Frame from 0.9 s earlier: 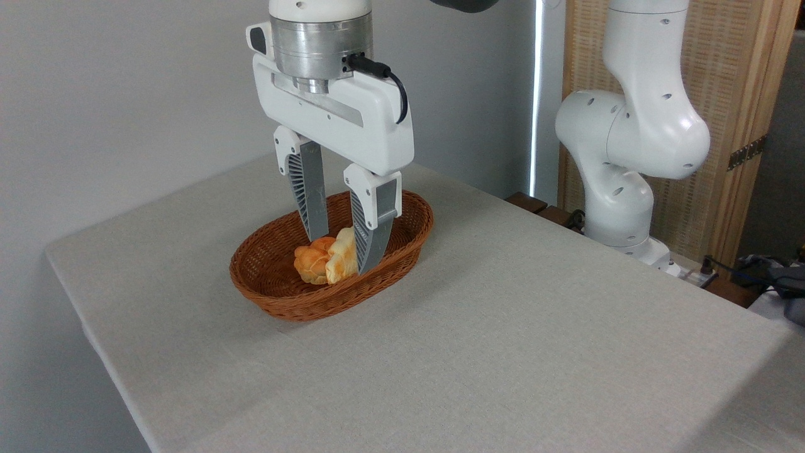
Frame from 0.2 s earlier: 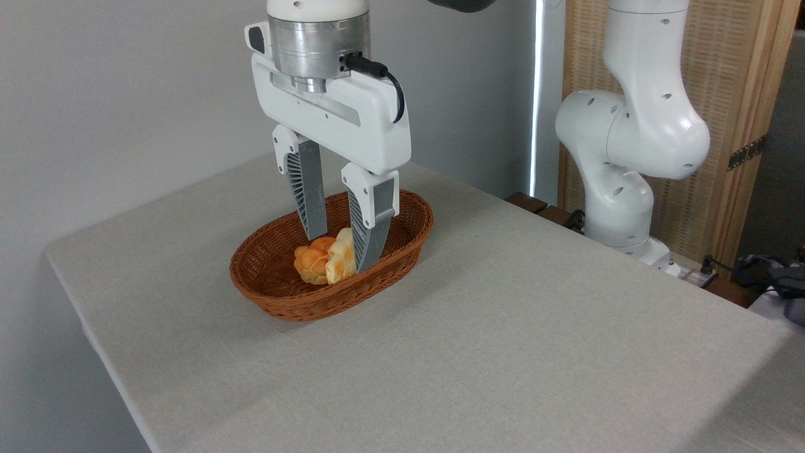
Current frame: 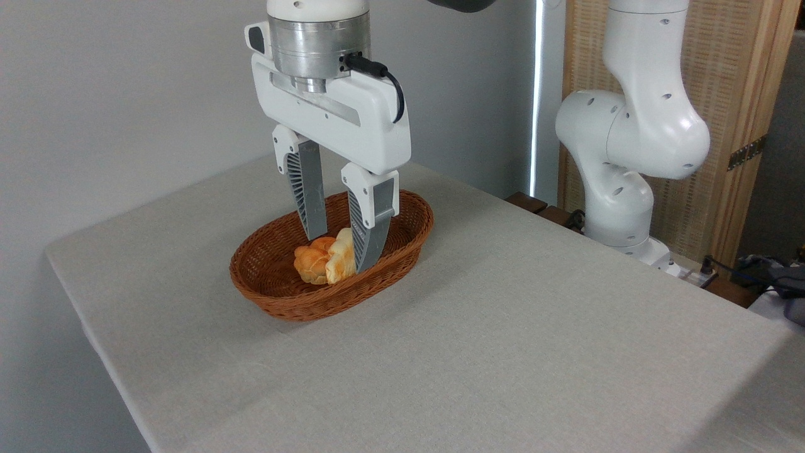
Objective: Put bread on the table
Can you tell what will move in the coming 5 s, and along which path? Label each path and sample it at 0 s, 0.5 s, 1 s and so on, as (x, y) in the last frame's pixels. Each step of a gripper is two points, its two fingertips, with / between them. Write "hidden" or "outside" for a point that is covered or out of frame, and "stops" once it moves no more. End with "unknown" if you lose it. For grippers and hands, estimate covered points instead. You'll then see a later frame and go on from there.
robot gripper: (318, 238)/(366, 269) (316, 237)/(365, 268) (316, 237)/(364, 268) (316, 235)/(364, 268) (311, 230)/(361, 257) (310, 230)/(369, 242) (306, 242)/(359, 251) (314, 247)/(364, 256) (322, 253)/(372, 260) (326, 251)/(364, 259) (330, 250)/(356, 259)

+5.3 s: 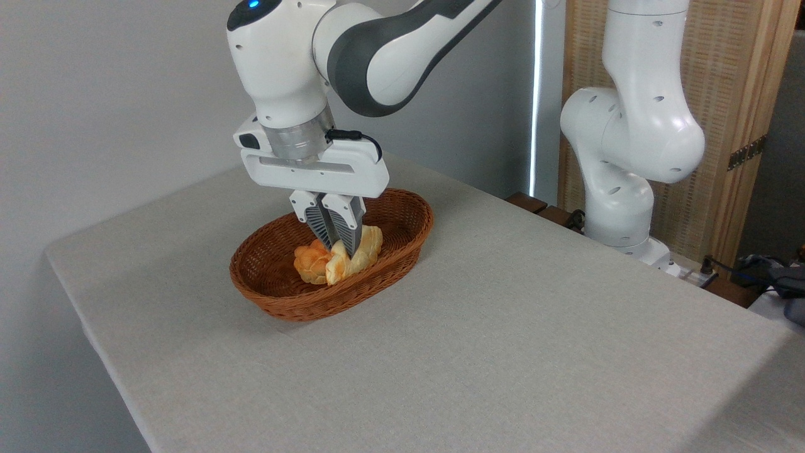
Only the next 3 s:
pale yellow long bread: (355, 257) (342, 242) (348, 234) (352, 234) (364, 274) (360, 311) (342, 331)
robot gripper: (332, 249)/(351, 258) (320, 234)/(338, 242) (326, 225)/(344, 234) (333, 221)/(347, 233) (335, 221)/(353, 239) (334, 221)/(361, 247) (333, 221)/(370, 255)

